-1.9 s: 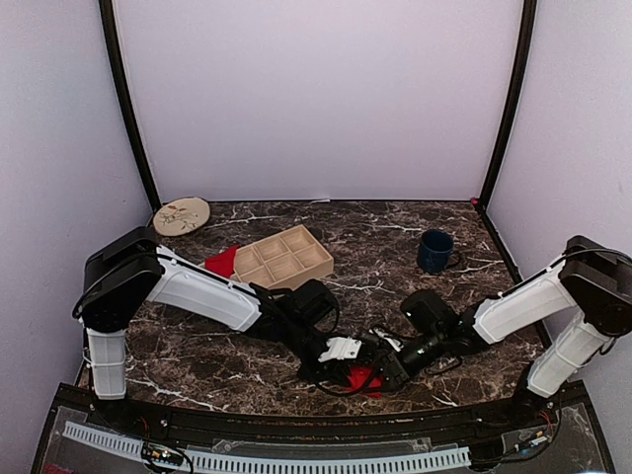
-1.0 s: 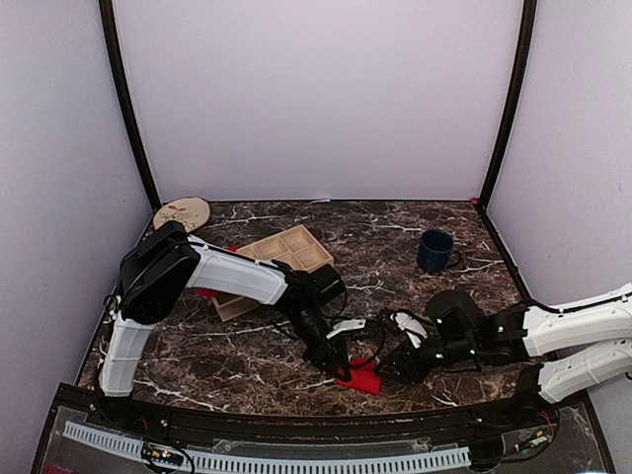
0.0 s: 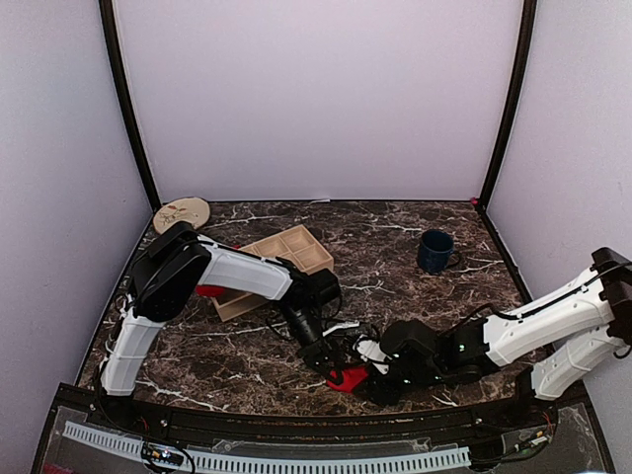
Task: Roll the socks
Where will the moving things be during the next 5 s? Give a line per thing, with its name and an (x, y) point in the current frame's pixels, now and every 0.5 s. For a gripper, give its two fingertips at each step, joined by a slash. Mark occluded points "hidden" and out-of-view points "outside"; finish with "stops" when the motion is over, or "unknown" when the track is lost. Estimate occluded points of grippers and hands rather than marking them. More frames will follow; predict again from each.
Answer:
rolled red sock: (353, 378) (348, 381) (347, 381) (347, 378) (347, 373) (327, 335) (286, 261) (284, 261) (282, 260) (284, 266) (290, 270)
robot's left gripper: (339, 382)/(339, 383) (336, 381)/(336, 382) (335, 379)/(335, 381) (330, 358)/(332, 364) (318, 335)/(324, 344) (301, 303)/(310, 314) (241, 269)/(255, 276) (221, 267)/(237, 270) (222, 270)/(237, 274) (217, 266)/(233, 269) (216, 266)/(232, 269)
robot's right gripper: (353, 392)/(366, 372) (351, 392)/(359, 380) (352, 389)/(354, 386) (355, 381)/(356, 379) (355, 381)/(356, 380) (335, 348)/(337, 348) (287, 262)/(289, 261) (292, 268)/(294, 267) (287, 264)/(289, 263) (291, 273)/(293, 272) (299, 277)/(301, 275)

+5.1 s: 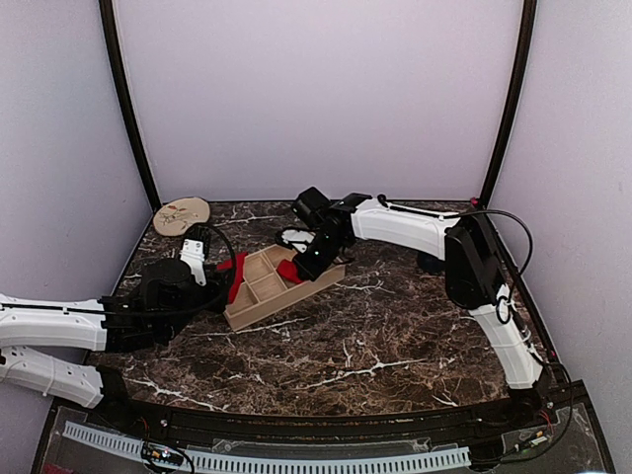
rolled red sock: (291, 272) (293, 274) (294, 275) (297, 277) stops
robot's left gripper: (217, 267)/(233, 270) (218, 270)/(234, 273) (219, 271)/(236, 274) (219, 271)/(236, 274) (220, 271)/(236, 274) (221, 270)/(237, 273) (220, 269)/(237, 273) (195, 266)/(227, 266) (184, 297)/(211, 282) (199, 309)/(221, 291) (216, 305)/(225, 295)
robot's right gripper: (302, 278)/(303, 276) (302, 280)/(304, 278) (300, 282)/(304, 278) (296, 286)/(307, 276) (301, 270)/(312, 261) (298, 265)/(298, 265) (296, 277)/(296, 277) (286, 245)/(296, 238) (302, 254)/(313, 246) (305, 265)/(316, 257) (305, 267)/(316, 259)

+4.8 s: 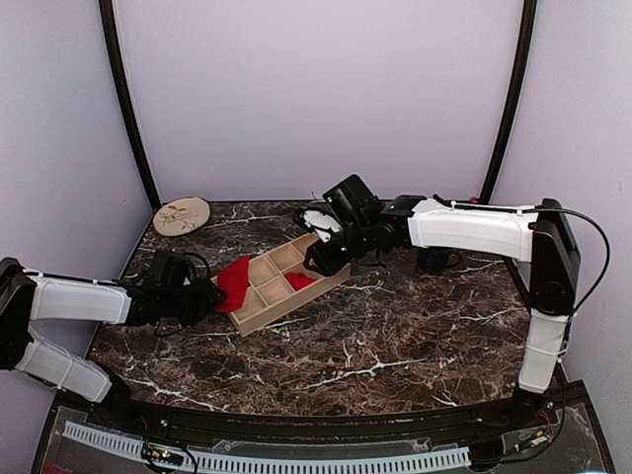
red sock with white pattern: (232, 283) (232, 283) (229, 279) (234, 264) (265, 243) (341, 253) (363, 296) (350, 320) (331, 338) (318, 352) (316, 355)
robot's left gripper: (210, 309)/(225, 294) (217, 301)/(222, 295) (217, 292)/(218, 291) (229, 254)/(230, 253) (252, 217)/(253, 217) (335, 224)/(336, 223) (366, 270)/(366, 270) (323, 316)/(323, 315) (301, 344)/(301, 344) (288, 355)/(289, 355) (287, 360)/(288, 360)
robot's right gripper: (305, 267)/(316, 258) (306, 270)/(317, 261) (302, 274)/(312, 265) (311, 266)/(323, 258) (350, 250)/(365, 245) (405, 260)/(420, 259) (428, 277)/(450, 280) (401, 285)/(429, 287) (375, 295)/(409, 295) (356, 324)/(387, 329) (344, 334)/(365, 352)

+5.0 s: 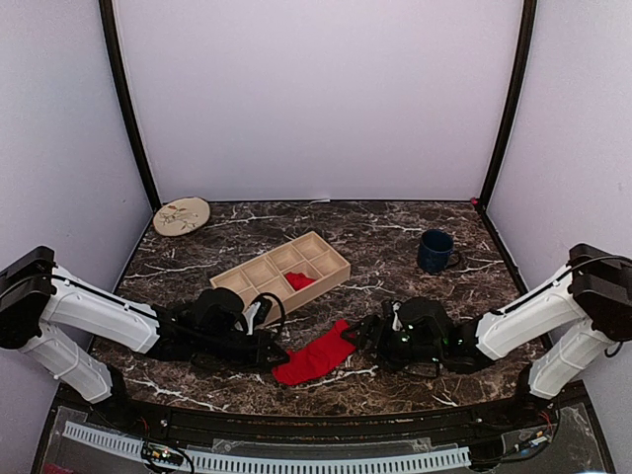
robot's left gripper: (287, 360)/(288, 360) (281, 367)/(282, 367) (278, 369)/(279, 369) (278, 370)/(279, 370) (277, 371)/(278, 371) (277, 372)/(278, 372) (280, 372)/(281, 371) (285, 366)/(286, 366) (292, 367)/(293, 367) stops
robot's right gripper: (342, 334)/(363, 353) (329, 330)/(342, 353) (337, 318)/(346, 338) (342, 320)/(348, 331) (346, 329)/(346, 329) (346, 323)/(347, 323) (352, 335)/(352, 335) (353, 345)/(357, 342) (345, 355)/(358, 347) (368, 333)/(382, 330) (383, 338)/(400, 344)

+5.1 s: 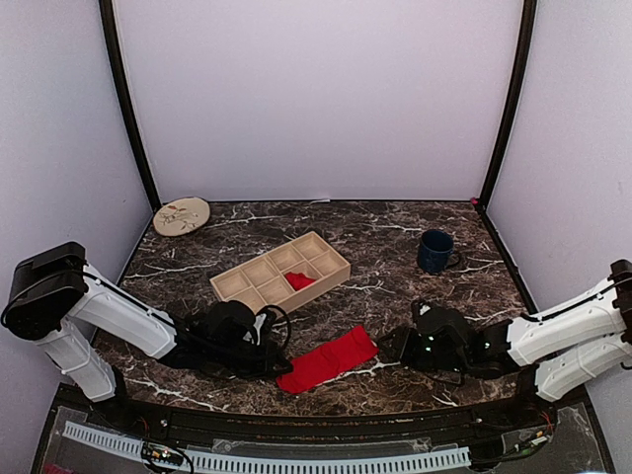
red sock with white pattern: (327, 360) (326, 361) (325, 360) (324, 360) (320, 359) (313, 357) (313, 366) stops
robot's left gripper: (290, 369)/(291, 369) (289, 370)/(290, 369) (289, 369)/(290, 369) (289, 369)/(290, 369) (287, 372)/(288, 371) (281, 372)/(287, 371) (289, 351)/(298, 348) (319, 341)/(328, 338) (333, 332)/(338, 329) (341, 337)/(342, 336) (341, 341)/(342, 341)
robot's right gripper: (379, 341)/(395, 348) (366, 344)/(380, 355) (363, 343)/(373, 356) (367, 342)/(372, 349) (362, 341)/(362, 341) (350, 328)/(350, 328) (354, 353)/(354, 353) (355, 360)/(355, 360) stops

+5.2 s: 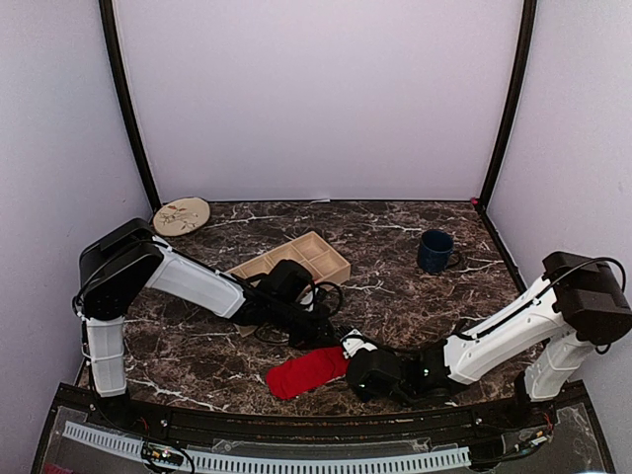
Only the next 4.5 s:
robot's right gripper: (351, 363)/(352, 362) (347, 365)/(360, 357) (357, 363)/(377, 358) (357, 353)/(372, 359) (345, 355)/(357, 363) (345, 358)/(353, 367) (347, 362)/(355, 372) (347, 362)/(355, 373) (347, 365)/(351, 371) (349, 367)/(349, 367)

